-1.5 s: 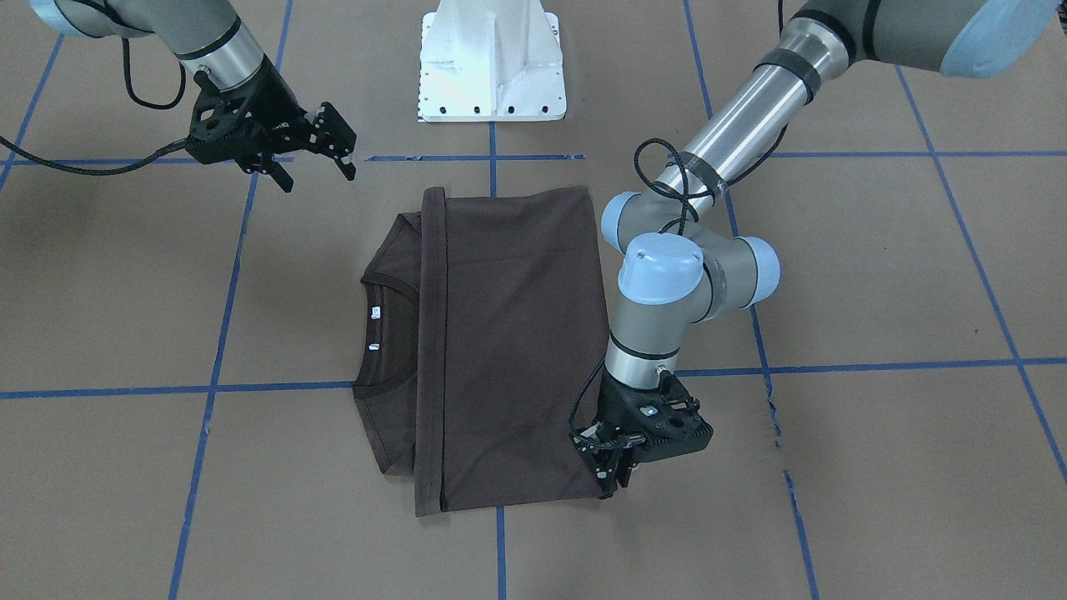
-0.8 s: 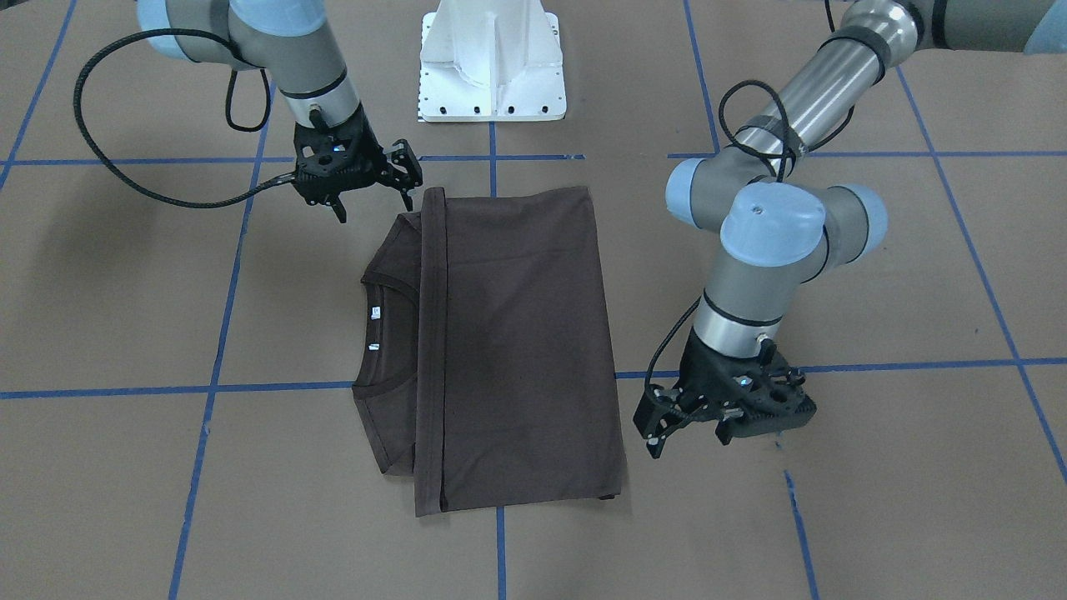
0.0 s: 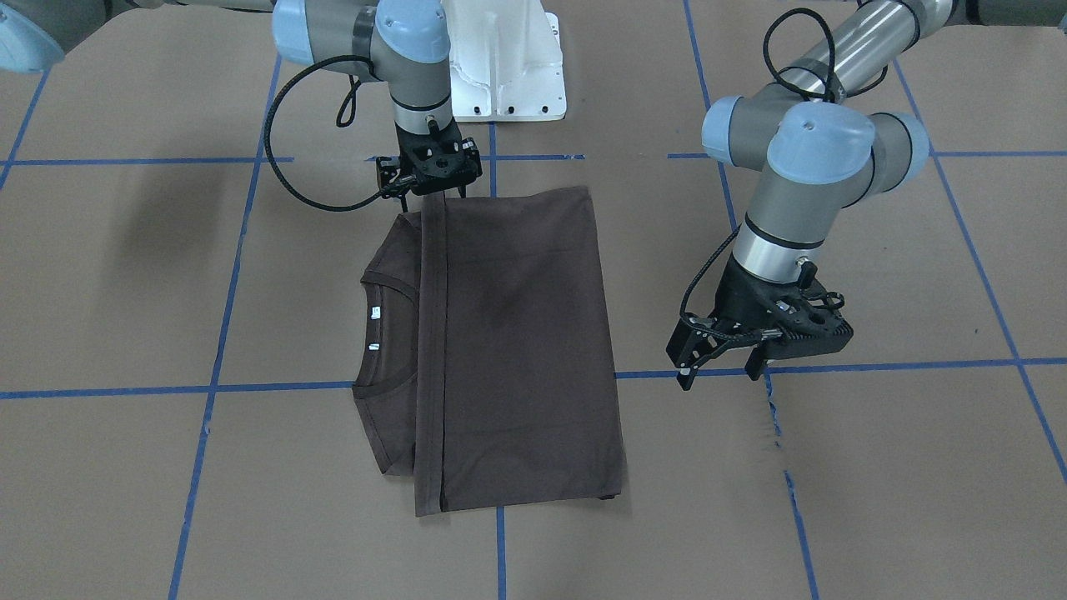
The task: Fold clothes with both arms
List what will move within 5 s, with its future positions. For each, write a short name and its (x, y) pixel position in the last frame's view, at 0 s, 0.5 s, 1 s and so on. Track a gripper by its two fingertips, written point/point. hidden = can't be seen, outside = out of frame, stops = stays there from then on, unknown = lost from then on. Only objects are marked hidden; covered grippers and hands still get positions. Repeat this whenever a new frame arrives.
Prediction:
robot's left gripper: (747, 379)/(684, 387) (748, 378)/(685, 386) (748, 379)/(685, 387) (747, 379)/(684, 387) (740, 378)/(678, 385) (737, 376)/(674, 383) (732, 371)/(669, 377) (722, 347)/(660, 350) (729, 333)/(669, 336) stops
robot's right gripper: (459, 195)/(407, 209) (457, 204)/(406, 216) (448, 206)/(397, 216) (435, 213)/(383, 222) (399, 221)/(344, 229) (364, 229)/(306, 237) (400, 265)/(339, 278) (415, 288)/(353, 301) (432, 361)/(369, 370) (423, 396)/(360, 403) (375, 426)/(308, 432)

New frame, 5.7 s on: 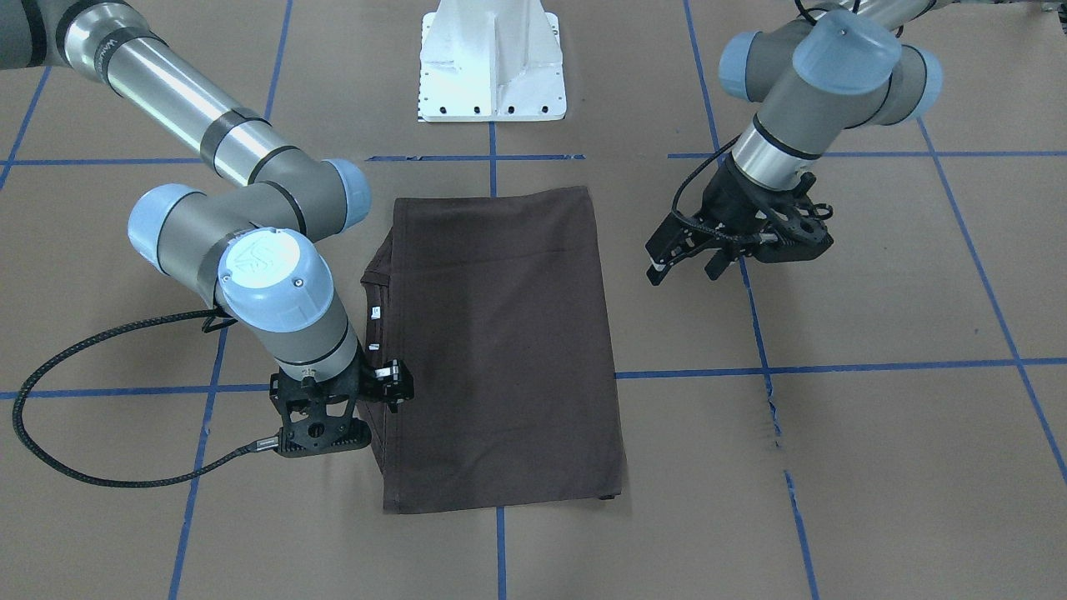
robot's left gripper: (706, 279)/(652, 283) (622, 187)/(580, 203) (596, 187)/(557, 210) (597, 192)/(559, 215) (596, 193)/(561, 214) (591, 197)/(563, 213) (587, 199)/(565, 212) (577, 205)/(576, 206) (576, 195)/(575, 196) stops
robot's right gripper: (390, 408)/(321, 417) (401, 304)/(331, 310) (406, 266)/(338, 272) (408, 265)/(341, 271) (408, 265)/(341, 271) (407, 266)/(340, 272) (405, 267)/(338, 272) (403, 267)/(336, 273) (402, 260)/(336, 263) (431, 214)/(371, 210) (447, 200)/(395, 188)

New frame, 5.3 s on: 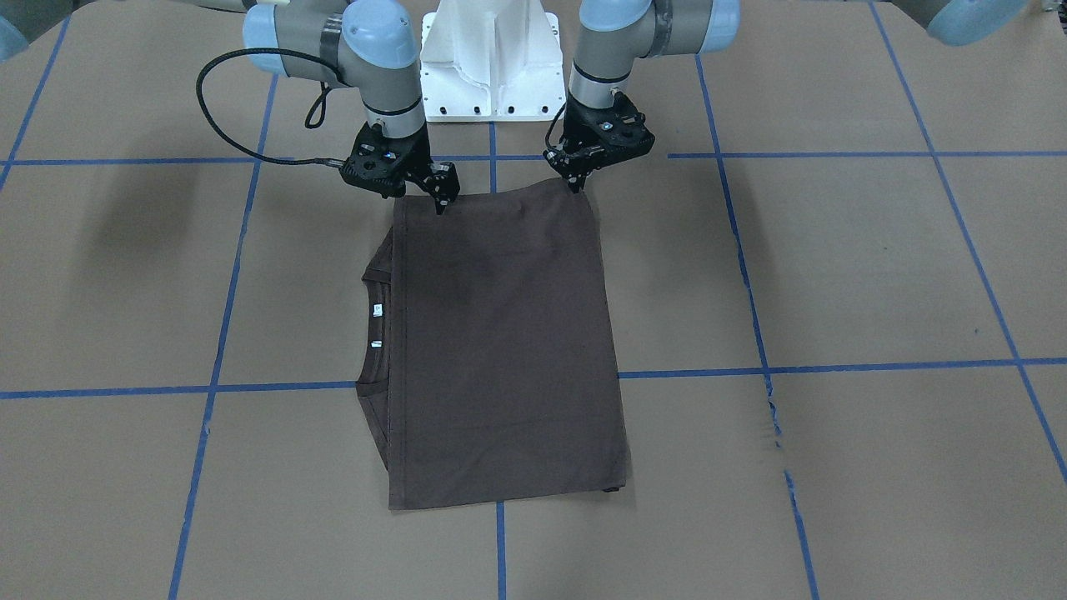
dark brown T-shirt: (493, 347) (493, 347) (493, 347) (493, 347) (491, 345) (489, 344) (489, 341) (494, 326) (494, 286) (493, 245) (494, 282)
robot's left gripper: (575, 191)/(574, 191) (575, 192)/(574, 192) (575, 191)/(574, 191) (575, 190)/(574, 191) (576, 191)/(575, 191) (577, 192)/(576, 193) (577, 193)/(577, 193) (585, 174)/(584, 174) (577, 110)/(576, 110) (574, 101)/(573, 101) (585, 176)/(584, 177)
robot's right gripper: (439, 211)/(389, 196) (432, 225)/(383, 209) (429, 229)/(380, 213) (427, 230)/(381, 214) (424, 230)/(387, 217) (420, 227)/(405, 222) (424, 225)/(422, 224) (426, 204)/(423, 204) (429, 134)/(427, 133) (430, 154)/(427, 154) (421, 231)/(419, 231)

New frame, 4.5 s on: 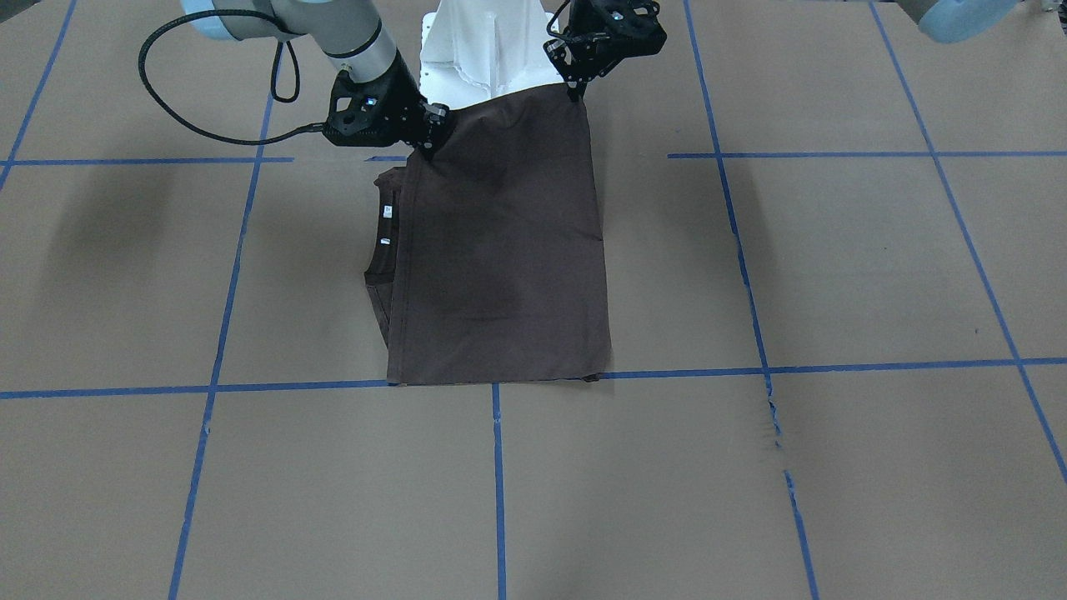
dark brown T-shirt: (493, 245) (494, 283) (495, 317) stops
robot's left gripper: (574, 102)/(573, 102) (585, 177)/(584, 177) (615, 340)/(613, 341) (679, 412)/(640, 422) (761, 402)/(698, 407) (968, 330)/(895, 320) outside outside outside outside outside
robot's right gripper: (430, 155)/(427, 155) (421, 232)/(419, 232) (407, 345)/(400, 342) (386, 418)/(342, 403) (283, 457)/(220, 442) (18, 440)/outside outside outside outside outside outside

